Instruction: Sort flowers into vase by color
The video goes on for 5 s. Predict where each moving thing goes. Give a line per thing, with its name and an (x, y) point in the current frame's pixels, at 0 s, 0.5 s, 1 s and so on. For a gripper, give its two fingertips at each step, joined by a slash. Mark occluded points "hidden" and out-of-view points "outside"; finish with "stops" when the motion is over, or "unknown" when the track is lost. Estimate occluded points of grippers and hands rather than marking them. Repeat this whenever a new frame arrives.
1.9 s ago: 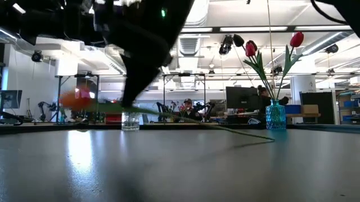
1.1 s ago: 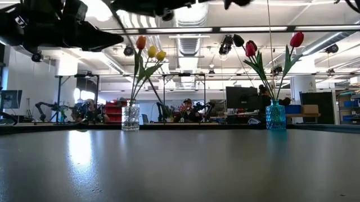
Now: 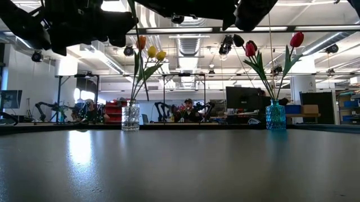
orange tulip: (136, 21) (136, 21) (134, 22) (131, 21) (128, 20) (122, 11) (126, 31) (130, 49) (133, 64) (134, 74) (131, 77)
left gripper: (138, 21)/(127, 18) (141, 19)/(128, 17) (141, 13)/(130, 15) (138, 17)/(131, 17) (135, 20)/(132, 20) (128, 7)/(125, 7) (131, 26)/(128, 25) (134, 44)/(132, 43) (136, 59)/(134, 57) (136, 70)/(133, 68) (134, 74)/(131, 73)
right gripper: (129, 0)/(132, 0) (129, 0)/(132, 0) (129, 0)/(133, 0) (138, 8)/(143, 9) (146, 16)/(153, 19) (174, 23)/(176, 25) (174, 24)/(176, 26) (174, 24)/(176, 26) stops

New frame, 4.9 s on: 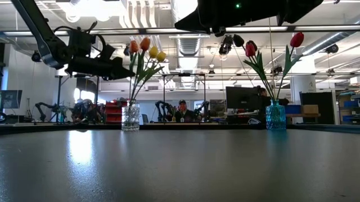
orange tulip: (132, 77) (125, 74) stops
left gripper: (136, 75)/(133, 74) (129, 70)/(124, 69) (120, 65)/(116, 63) (113, 60)/(111, 58) (112, 58)/(110, 57) (100, 58)/(99, 56) (96, 54)/(94, 53) (98, 58)/(96, 57) (100, 65)/(98, 63) (101, 75)/(100, 74) (102, 79)/(100, 77)
right gripper: (174, 25)/(176, 27) (176, 35)/(178, 38) (202, 46)/(204, 48) (228, 53)/(230, 55) (247, 52)/(249, 55) (252, 59)/(254, 61) (267, 56)/(269, 58) (277, 53)/(279, 55) (274, 60)/(276, 62) (273, 65)/(274, 66) (273, 65)/(274, 66)

